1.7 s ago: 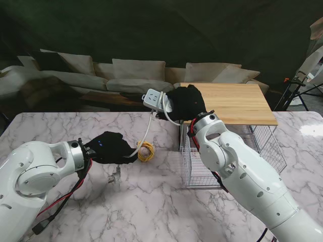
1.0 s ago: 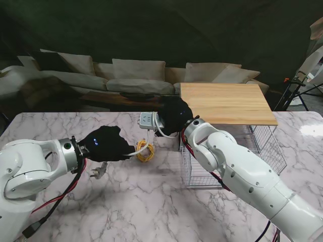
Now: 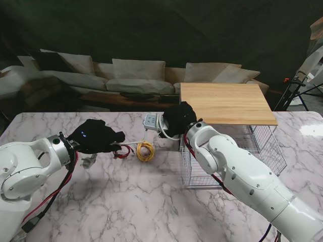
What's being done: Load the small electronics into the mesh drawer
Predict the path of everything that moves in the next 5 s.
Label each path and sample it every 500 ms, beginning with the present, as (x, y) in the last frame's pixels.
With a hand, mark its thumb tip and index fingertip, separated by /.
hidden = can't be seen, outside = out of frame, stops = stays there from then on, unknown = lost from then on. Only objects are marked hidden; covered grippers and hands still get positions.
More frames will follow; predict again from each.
white power strip with cord: (158, 124) (151, 135) (142, 145) (142, 146) (140, 138) (140, 128) (140, 127) (140, 127) (143, 123) (145, 119) (145, 117)
left hand: (121, 148)/(124, 137) (134, 134)/(137, 126) (143, 125)/(145, 116) (145, 127)/(146, 119) (146, 129)/(149, 119) (146, 133)/(152, 122) (147, 136)/(152, 124) (150, 141)/(154, 128) (154, 145)/(157, 132) (156, 147)/(158, 132) (151, 144)/(153, 128)
right hand: (159, 135)/(162, 117) (153, 146)/(155, 125) (144, 157)/(144, 134) (141, 160)/(145, 135) (137, 153)/(145, 128) (136, 142)/(146, 117) (136, 142)/(146, 116) (135, 142)/(146, 117) (137, 138)/(149, 114) (139, 135)/(151, 111) (139, 133)/(152, 110)

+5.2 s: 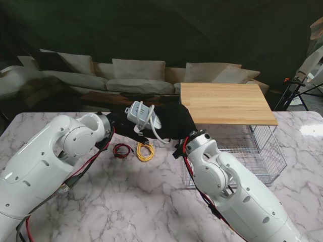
white power strip with cord: (145, 116) (145, 114) (146, 114) (148, 112) (150, 109) (173, 102) (208, 112) (232, 131) (233, 145) (221, 149) (215, 151)
left hand: (148, 142)/(150, 126) (153, 135)/(152, 121) (154, 138)/(155, 123) (149, 142)/(150, 122) (139, 139)/(142, 114) (127, 142)/(127, 122) (118, 144)/(118, 127) (114, 146)/(113, 130) (111, 147)/(110, 131) stops
right hand: (139, 132)/(152, 109) (139, 131)/(152, 108) (139, 131)/(153, 108) (140, 129)/(154, 105) (142, 125)/(157, 102) (165, 118)/(182, 96) (199, 127)/(217, 105) (223, 143)/(241, 124) (228, 156)/(240, 137) (220, 160)/(226, 141) (216, 161)/(218, 142)

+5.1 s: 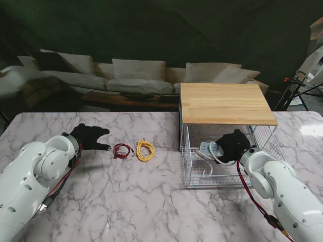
white power strip with cord: (215, 151) (220, 153) (225, 157) (228, 162) (230, 164) stops
left hand: (111, 148)/(110, 132) (111, 148)/(110, 131) (111, 147)/(110, 131) (111, 147)/(110, 130) (110, 146)/(109, 130) (110, 147)/(108, 130) (110, 148)/(109, 131) (112, 149)/(111, 132) (112, 150)/(112, 134) (112, 151)/(112, 135) (114, 154)/(115, 137)
right hand: (215, 161)/(216, 142) (219, 160)/(216, 139) (221, 159)/(216, 135) (222, 159)/(216, 135) (226, 160)/(219, 137) (224, 157)/(223, 138) (225, 157)/(225, 137) (226, 160)/(226, 138) (227, 159)/(229, 138) (230, 166)/(227, 143) (231, 163)/(228, 140)

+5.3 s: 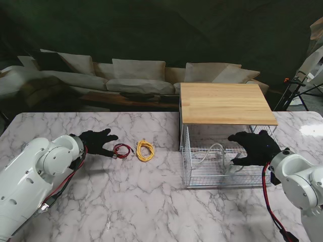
coiled red cable: (122, 151) (122, 151) (122, 151) (122, 151) (122, 151) (122, 152) (120, 154) (116, 153) (127, 144) (143, 136) (160, 136)
left hand: (116, 156)/(118, 138) (117, 163)/(124, 139) (119, 161)/(127, 138) (120, 162)/(128, 142) (116, 162)/(125, 146) (115, 161)/(123, 149) (114, 160)/(121, 150) (111, 156)/(117, 146) (122, 147)/(126, 138) (139, 140)/(140, 131) (156, 141)/(156, 132)
right hand: (231, 161)/(228, 138) (227, 157)/(225, 132) (225, 157)/(223, 132) (223, 157)/(221, 132) (223, 156)/(221, 132) (221, 156)/(220, 131) (220, 155)/(220, 130) (220, 153)/(220, 128) (204, 157)/(200, 127) (185, 159)/(175, 128) (175, 153)/(163, 124)

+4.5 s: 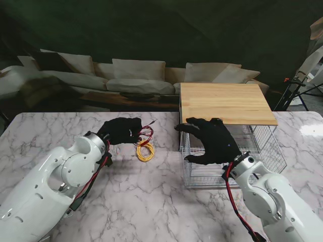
coiled red cable: (143, 136) (160, 136) (166, 137) (168, 138) (173, 139) (193, 135) (213, 146) (205, 173) (204, 173) stops
left hand: (139, 140)/(140, 131) (156, 141)/(156, 132) (162, 142)/(161, 133) (164, 143)/(164, 134) (163, 136)/(164, 123) (150, 138)/(150, 127) (141, 144)/(143, 129) (142, 147)/(143, 130) (145, 149)/(148, 130) (148, 150)/(152, 131) (150, 151)/(155, 131)
right hand: (185, 159)/(175, 128) (175, 153)/(163, 124) (171, 146)/(165, 128) (174, 142)/(168, 132) (175, 135)/(174, 130) (195, 129)/(194, 124) (215, 142)/(215, 136) (208, 164)/(207, 142) (205, 160)/(206, 136) (202, 157)/(204, 132) (199, 155)/(201, 130)

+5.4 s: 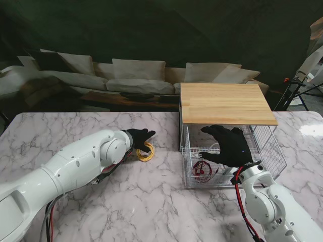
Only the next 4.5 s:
coiled yellow cable: (145, 151) (145, 152) (145, 156) (144, 155) (144, 148) (146, 143) (152, 140) (159, 140) (163, 141) (164, 140)
left hand: (150, 152)/(155, 133) (147, 153)/(154, 137) (143, 152)/(157, 142) (141, 152)/(156, 143) (140, 144)/(155, 136) (142, 138)/(156, 129) (147, 135)/(162, 124) (154, 135)/(169, 123) (157, 137)/(171, 122) (160, 138)/(172, 124)
right hand: (199, 154)/(201, 130) (198, 154)/(200, 130) (197, 154)/(199, 130) (197, 152)/(199, 129) (196, 154)/(197, 128) (186, 163)/(181, 137) (174, 166)/(163, 140) (171, 161)/(160, 137) (173, 149)/(166, 144) (173, 145)/(167, 140)

